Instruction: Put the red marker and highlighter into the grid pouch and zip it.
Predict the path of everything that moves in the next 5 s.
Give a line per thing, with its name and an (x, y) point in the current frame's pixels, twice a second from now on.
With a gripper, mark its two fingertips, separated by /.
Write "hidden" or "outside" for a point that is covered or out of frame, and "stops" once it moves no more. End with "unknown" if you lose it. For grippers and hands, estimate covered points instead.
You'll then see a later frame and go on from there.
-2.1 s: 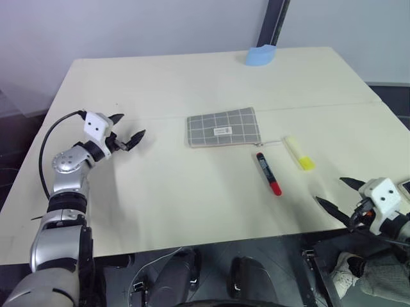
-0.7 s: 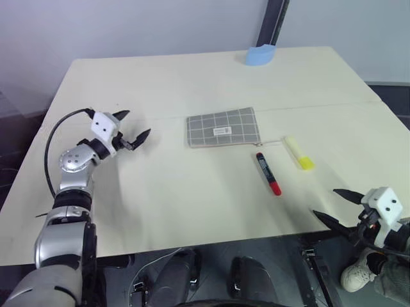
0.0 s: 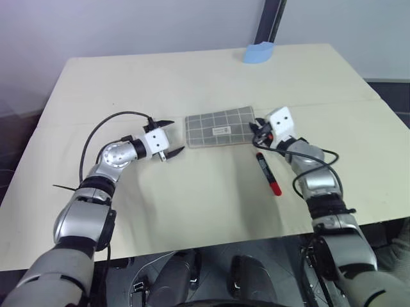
gray grid zipper pouch: (222, 128) (218, 128) (217, 126) (217, 114) (220, 111) (220, 111) (224, 112) (230, 118) (228, 121) (221, 116) (213, 124)
black marker with red cap: (268, 174) (266, 173) (264, 172) (260, 171) (259, 170) (259, 170) (259, 170) (259, 170) hidden hidden (259, 170)
left gripper: (175, 122)/(185, 146) (189, 118)/(192, 145) (198, 132)/(199, 136) (190, 122)/(191, 127) (190, 118)/(191, 122) (190, 116)/(191, 122) (193, 120)/(194, 125) (199, 126)/(200, 130) (198, 123)/(199, 128) (192, 121)/(192, 126) (186, 127)/(186, 132)
right gripper: (249, 123)/(256, 118) (247, 130)/(250, 127) (246, 130)/(250, 128) (248, 126)/(272, 111) (236, 130)/(260, 119) (234, 124)/(252, 120) (227, 126)/(231, 125) (200, 134)/(204, 132) (197, 151)/(207, 140) (222, 166)/(244, 150) (260, 169)/(286, 163)

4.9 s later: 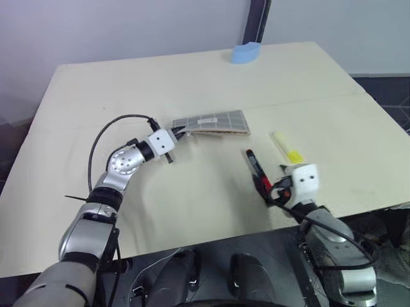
gray grid zipper pouch: (213, 123) (215, 127) (215, 128) (216, 128) (217, 128) (219, 130) (221, 131) (227, 129) (212, 132) (214, 133) (218, 135)
black marker with red cap: (259, 170) (259, 170) (259, 170) (259, 170) (259, 170) (259, 170) (259, 170) (259, 170) (258, 170) (254, 165) (246, 158)
yellow highlighter: (287, 148) (287, 148) (290, 145) (276, 145) (241, 151) (237, 146) (222, 139) (218, 132) hidden hidden hidden
left gripper: (185, 127)/(186, 132) (188, 130)/(189, 135) (189, 131)/(189, 136) (190, 131)/(190, 136) (192, 131)/(192, 136) (195, 132)/(195, 138) (200, 137)/(199, 142) (199, 130)/(199, 136) (188, 129)/(188, 135) (190, 130)/(190, 135) (194, 131)/(195, 137)
right gripper: (252, 174)/(279, 166) (290, 150)/(311, 150) (291, 154)/(304, 153) (276, 157)/(287, 153) (247, 164)/(256, 156) (243, 158)/(253, 150) (229, 150)/(238, 140) (220, 155)/(234, 134) (246, 181)/(268, 166) (246, 178)/(268, 168) (244, 169)/(260, 160)

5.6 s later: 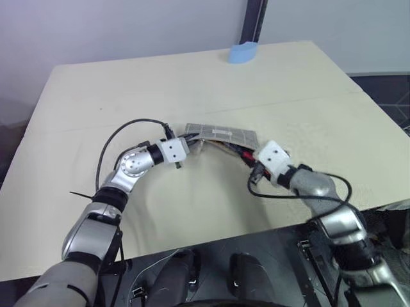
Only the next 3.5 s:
gray grid zipper pouch: (222, 137) (227, 134) (229, 139) (232, 143) (230, 143) (227, 144) (222, 146) (221, 146)
left gripper: (200, 134)/(200, 139) (205, 138)/(204, 144) (207, 141)/(206, 147) (209, 143)/(208, 149) (206, 142)/(205, 147) (199, 139)/(199, 146) (174, 133)/(184, 148) (141, 145)/(159, 157)
right gripper: (242, 157)/(250, 150) (225, 151)/(236, 144) (214, 156)/(229, 148) (203, 161)/(222, 152) (220, 159)/(233, 154) (243, 163)/(250, 161) (263, 176)/(276, 168) (283, 198)/(302, 180)

